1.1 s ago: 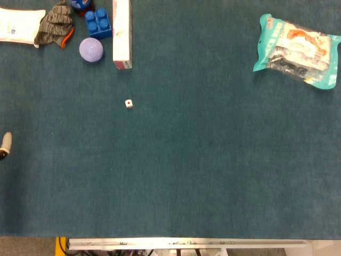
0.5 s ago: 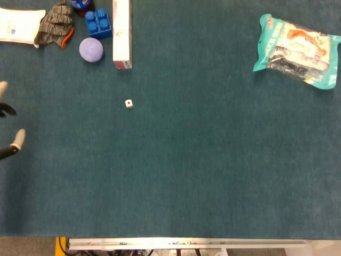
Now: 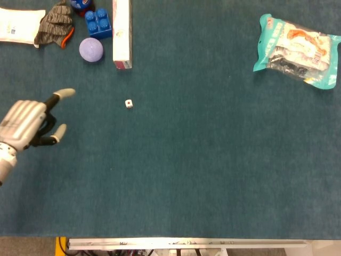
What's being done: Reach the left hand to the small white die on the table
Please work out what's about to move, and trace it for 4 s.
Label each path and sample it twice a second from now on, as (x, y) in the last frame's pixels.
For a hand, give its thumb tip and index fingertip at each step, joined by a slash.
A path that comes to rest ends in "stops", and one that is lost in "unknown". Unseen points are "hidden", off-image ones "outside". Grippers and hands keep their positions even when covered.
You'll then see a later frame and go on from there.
small white die: (129, 103) (129, 103) (129, 103) (129, 103) (127, 100) (124, 93) (123, 89) stops
left robot hand: (64, 125)/(74, 92) (98, 129)/(116, 105) (120, 134)/(138, 114) (121, 131)/(137, 113) (115, 125)/(129, 107) (110, 116)/(123, 97) (104, 110)/(117, 89) (84, 110)/(92, 82) (63, 112)/(66, 76)

